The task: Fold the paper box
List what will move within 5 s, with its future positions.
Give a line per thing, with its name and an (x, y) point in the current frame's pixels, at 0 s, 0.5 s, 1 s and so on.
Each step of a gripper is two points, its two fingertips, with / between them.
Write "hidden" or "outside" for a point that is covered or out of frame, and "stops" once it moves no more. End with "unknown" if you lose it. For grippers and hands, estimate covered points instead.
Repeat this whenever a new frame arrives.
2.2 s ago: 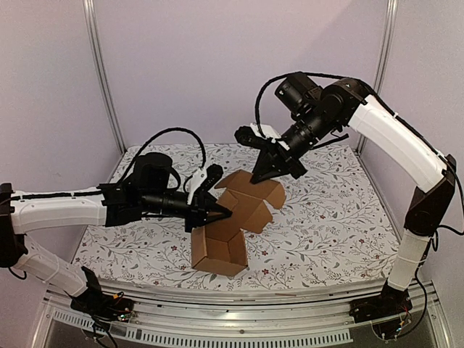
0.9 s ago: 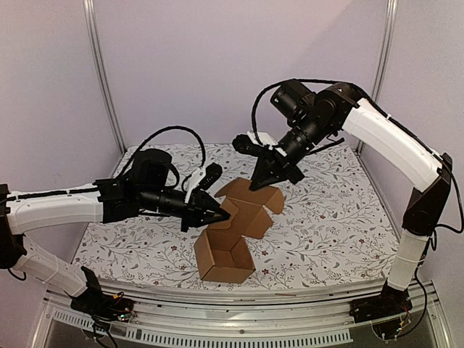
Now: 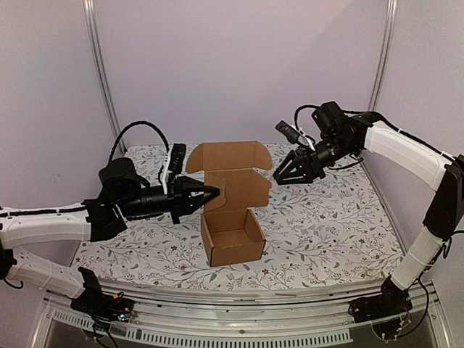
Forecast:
brown cardboard box: (232, 207) (238, 205) (243, 202) (246, 202) (249, 211) (248, 213) (248, 211) (248, 216) (249, 217) (251, 215) (261, 214)
robot's left gripper: (219, 191)/(219, 191) (224, 188)/(224, 188) (232, 187)/(232, 187) (233, 181)/(233, 184) (186, 171)/(202, 181) (193, 185)/(211, 193) (210, 187)/(219, 190) (208, 186)/(217, 190) (211, 178)/(226, 184) (235, 182)/(237, 184) (240, 192)/(240, 192)
robot's right gripper: (278, 182)/(275, 177) (267, 190)/(261, 185) (260, 186)/(256, 182) (255, 178)/(255, 177) (258, 195)/(257, 195) (253, 199)/(253, 197) (256, 203)/(255, 199) (269, 213)/(267, 202) (279, 212)/(278, 200) (282, 212)/(281, 201) (283, 214)/(282, 203)

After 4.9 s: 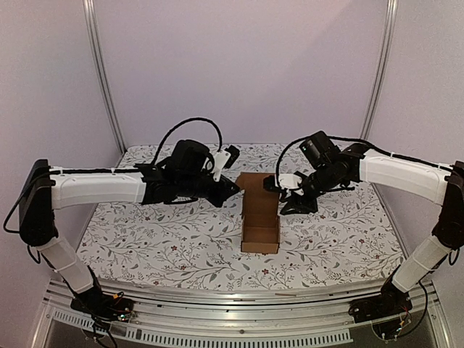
brown cardboard box: (260, 214) (270, 217) (269, 213) (269, 210) (268, 209) (265, 206) (255, 198) (253, 203) stops
robot's left gripper: (239, 191)/(239, 191) (247, 195)/(247, 195) (245, 193)/(245, 193) (246, 190)/(246, 190) (245, 189)/(245, 189) (237, 190)/(243, 193) (208, 207)/(216, 210) (220, 199)/(227, 201) (231, 204)/(237, 206) (233, 204)/(239, 206) (232, 208)/(238, 210)
robot's right gripper: (282, 213)/(281, 201) (305, 219)/(304, 207) (301, 186)/(306, 175) (290, 179)/(296, 170) (289, 177)/(290, 176) (284, 174)/(285, 174) (275, 167)/(275, 166) (271, 170)/(271, 170) (269, 173)/(269, 173) (274, 183)/(274, 183) (275, 194)/(279, 191)

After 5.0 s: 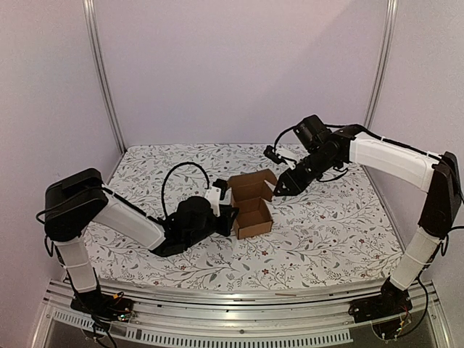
brown cardboard box: (252, 204) (251, 203) (250, 202) (249, 200) (243, 203) (236, 207) (230, 210) (225, 212) (222, 216) (222, 219) (223, 221)
robot's left gripper: (232, 208)/(238, 210) (231, 209)/(238, 211) (218, 200)/(226, 203) (224, 188)/(236, 195) (227, 191)/(239, 198) (216, 186)/(224, 189) (213, 191)/(214, 192) (211, 194)/(211, 194) (206, 199)/(206, 199) (206, 206)/(206, 206) (211, 205)/(211, 205)
robot's right gripper: (275, 194)/(279, 190) (289, 179)/(293, 176) (278, 186)/(282, 184) (267, 190)/(270, 188) (263, 194)/(265, 190) (255, 203)/(257, 198) (249, 204)/(251, 197) (244, 212)/(245, 205) (241, 218)/(241, 210) (243, 214)/(244, 207) (246, 215)/(247, 207)

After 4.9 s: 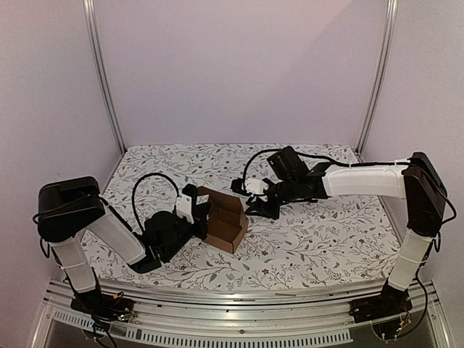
brown cardboard box: (222, 220) (225, 221) (228, 227) (230, 233) (233, 240) (233, 247) (230, 249) (230, 247) (230, 246) (236, 237) (238, 232)
robot's left gripper: (210, 206)/(210, 206) (213, 204)/(213, 204) (214, 209)/(214, 209) (217, 218)/(217, 218) (214, 231)/(215, 232) (200, 249)/(207, 257) (187, 243)/(201, 255) (165, 219)/(189, 229) (196, 213)/(217, 220) (203, 216)/(222, 224) (211, 221)/(228, 229)
robot's right gripper: (246, 214)/(247, 205) (244, 216)/(245, 207) (244, 222)/(245, 212) (245, 229)/(244, 219) (248, 246)/(243, 232) (249, 254)/(242, 240) (250, 252)/(244, 237) (241, 216)/(242, 205) (249, 226)/(252, 221) (255, 222)/(257, 221) (256, 224)/(259, 223)

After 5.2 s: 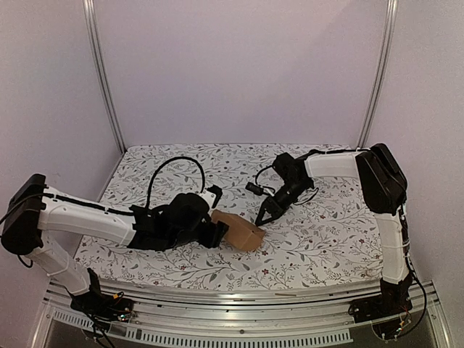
brown cardboard box: (237, 231) (225, 243) (220, 248) (220, 248) (220, 248) (221, 249) (221, 249) (221, 249) (222, 248) (227, 244) (238, 231)
robot's left gripper: (210, 219)/(227, 227) (177, 215)/(196, 220) (154, 234)/(172, 235) (149, 237)/(166, 238) (143, 236)/(160, 236) (143, 237)/(160, 237) (143, 237)/(160, 237) (145, 238)/(162, 238) (147, 239)/(165, 239) (148, 238)/(165, 238) (154, 240)/(172, 241)
robot's right gripper: (257, 225)/(259, 223) (261, 215)/(263, 212) (239, 224)/(241, 219) (229, 249)/(228, 239) (218, 246)/(215, 233) (221, 253)/(218, 241) (235, 227)/(234, 216) (243, 227)/(244, 220) (240, 233)/(241, 228) (246, 223)/(247, 221) (253, 213)/(253, 213)

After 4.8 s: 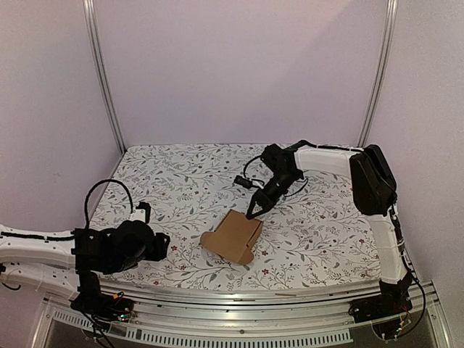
brown cardboard box: (233, 237) (248, 220) (256, 210) (256, 213) (269, 224) (280, 235) (282, 240) (286, 243) (286, 243) (274, 250) (263, 257)
robot's left gripper: (152, 239)/(169, 239) (160, 239)/(178, 241) (186, 219)/(206, 224) (213, 205)/(230, 211) (232, 201)/(248, 207) (278, 205)/(293, 212) (288, 202)/(304, 209) (286, 203)/(302, 214) (228, 206)/(248, 214) (170, 218)/(190, 222) (185, 228)/(206, 238)
robot's right gripper: (250, 217)/(251, 216) (263, 213)/(264, 213) (265, 215)/(267, 215) (268, 209)/(271, 207) (273, 222)/(277, 220) (317, 225)/(321, 224) (326, 217)/(330, 214) (329, 217)/(332, 213) (314, 235)/(313, 231) (261, 263)/(258, 257) (271, 250)/(270, 241)

